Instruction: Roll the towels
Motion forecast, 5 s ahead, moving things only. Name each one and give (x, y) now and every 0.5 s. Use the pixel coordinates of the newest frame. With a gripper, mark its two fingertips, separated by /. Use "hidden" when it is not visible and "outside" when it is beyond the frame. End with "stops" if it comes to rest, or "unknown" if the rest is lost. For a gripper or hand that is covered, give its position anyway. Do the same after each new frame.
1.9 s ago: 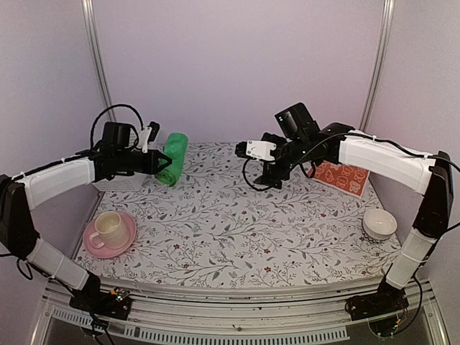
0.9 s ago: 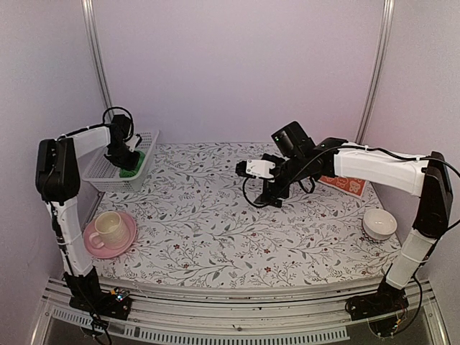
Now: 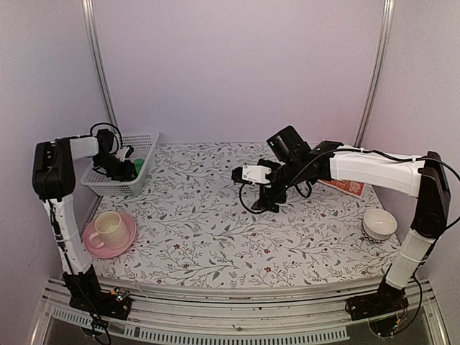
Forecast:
orange bunny-print towel: (340, 172) (340, 172) (340, 172) (340, 172) (340, 172) (340, 172) (340, 172) (340, 172) (340, 172) (339, 174) (302, 207)
robot's left gripper: (129, 179)/(138, 179) (120, 171)/(138, 170) (123, 158)/(134, 157) (132, 159)/(149, 158) (150, 149)/(175, 155) (160, 188)/(186, 199) (179, 212)/(204, 227) (193, 223)/(218, 241) (203, 231)/(228, 251) (208, 234)/(234, 254) (223, 226)/(245, 253)
robot's right gripper: (252, 209)/(254, 179) (250, 212)/(250, 182) (250, 212)/(251, 182) (251, 208)/(253, 178) (301, 158)/(319, 144) (315, 165)/(337, 153) (314, 180)/(333, 167) (316, 186)/(329, 177) (316, 183)/(327, 177) (315, 183)/(315, 183) (263, 216)/(263, 216)

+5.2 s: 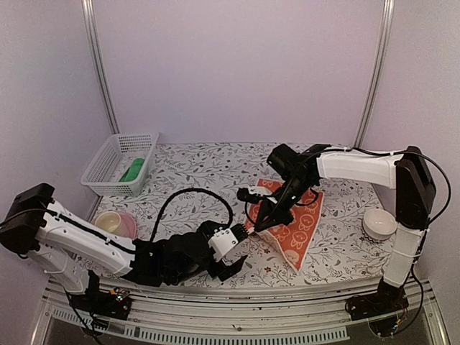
orange bunny-print towel: (289, 218) (298, 209) (316, 192) (327, 185) (326, 185) (326, 185) (325, 185) (308, 189) (270, 203) (265, 211) (266, 211)
robot's left gripper: (226, 227)/(246, 257) (229, 225)/(246, 257) (240, 188)/(260, 212) (250, 185)/(266, 199) (251, 195)/(263, 202) (247, 198)/(258, 203) (252, 201)/(257, 203) (250, 200)/(250, 200) (216, 178)/(216, 178) (212, 219)/(212, 219) (213, 224)/(213, 224)
robot's right gripper: (257, 229)/(257, 228) (279, 214)/(278, 214) (345, 157)/(345, 156) (366, 149)/(366, 149) (368, 150)/(368, 150) (368, 150)/(368, 149) (368, 149)/(368, 148) (364, 149)/(365, 149) (313, 182)/(313, 182) (311, 199)/(316, 191) (300, 185)/(305, 177)

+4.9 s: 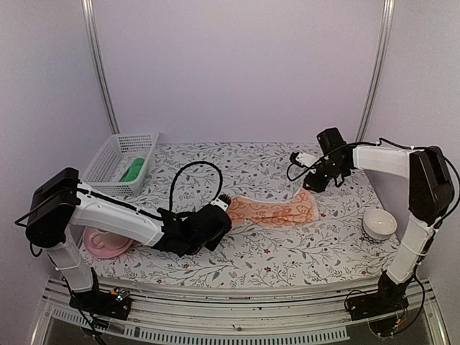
orange bunny-print towel: (266, 211) (266, 211) (266, 211) (266, 211) (268, 209) (275, 205) (283, 203) (268, 205) (260, 195) (260, 194) (260, 201)
robot's left gripper: (213, 224)/(213, 224) (214, 225)/(214, 225) (217, 228)/(217, 228) (218, 229)/(218, 229) (218, 229)/(218, 229) (202, 194)/(202, 194) (173, 177)/(173, 177) (180, 178)/(180, 178) (193, 167)/(193, 167) (192, 173)/(192, 173) (188, 186)/(188, 186)
robot's right gripper: (304, 187)/(309, 179) (300, 189)/(305, 183) (301, 192)/(305, 187) (300, 187)/(301, 185) (301, 187)/(302, 187) (320, 144)/(320, 144) (359, 134)/(359, 133) (327, 169)/(327, 169) (318, 159)/(318, 159) (324, 159)/(324, 159) (326, 179)/(326, 179)

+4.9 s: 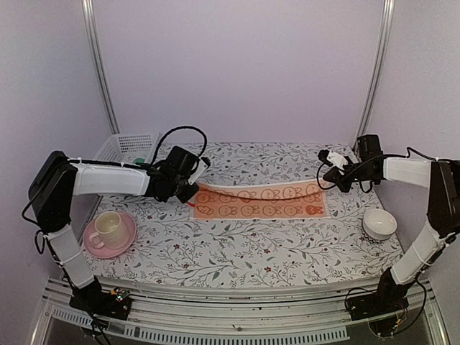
orange bunny-print towel: (260, 201) (261, 205) (261, 205) (262, 205) (262, 206) (262, 206) (262, 206) (272, 204) (284, 202) (291, 200) (292, 200)
robot's left gripper: (188, 183)/(188, 183) (192, 203)/(192, 203) (191, 212)/(191, 212) (189, 213)/(193, 219) (180, 194)/(197, 215) (174, 181)/(193, 200) (174, 182)/(195, 200) (176, 182)/(196, 201) (180, 191)/(200, 211) (180, 195)/(201, 215) (181, 196)/(202, 215)
robot's right gripper: (325, 177)/(325, 177) (328, 188)/(328, 188) (328, 200)/(329, 199) (327, 211)/(328, 208) (330, 214)/(332, 200) (327, 200)/(335, 193) (325, 210)/(332, 209) (327, 209)/(327, 209) (353, 190)/(353, 190) (345, 182)/(345, 182) (357, 188)/(360, 188)

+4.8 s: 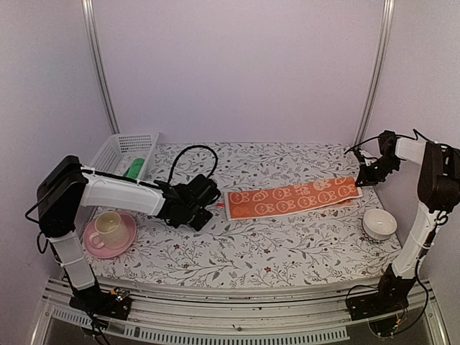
orange bunny-print towel: (293, 199) (291, 200) (291, 201) (290, 201) (288, 201) (286, 201) (284, 201) (278, 200) (269, 200) (265, 200) (264, 201)
robot's right gripper: (356, 184)/(357, 184) (355, 195)/(361, 195) (351, 196)/(357, 197) (350, 195)/(352, 195) (352, 194)/(352, 194) (351, 188)/(351, 188) (331, 188)/(331, 188) (301, 184)/(302, 184) (269, 185)/(269, 185) (259, 185)/(259, 185) (252, 190)/(253, 189)

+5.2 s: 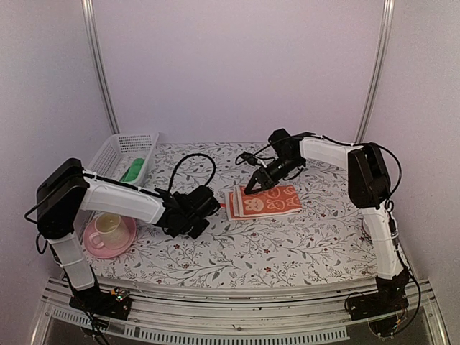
orange bunny-print towel: (264, 202) (264, 202) (264, 202) (264, 202) (263, 202) (262, 202) (262, 202) (262, 202) (262, 202) (252, 201) (225, 196)
robot's left gripper: (176, 202)/(196, 222) (200, 190)/(222, 207) (221, 182)/(237, 192) (233, 186)/(243, 191) (235, 188)/(239, 189) (229, 191)/(232, 191) (225, 190)/(230, 191) (209, 190)/(229, 195) (228, 195)/(251, 206) (211, 197)/(234, 209) (178, 171)/(200, 181)
robot's right gripper: (246, 193)/(249, 192) (266, 176)/(270, 175) (284, 183)/(289, 180) (285, 184)/(290, 181) (287, 186)/(292, 183) (287, 191)/(293, 187) (289, 193)/(297, 189) (295, 199)/(303, 196) (304, 182)/(320, 174) (309, 179)/(325, 171) (309, 176)/(326, 167)

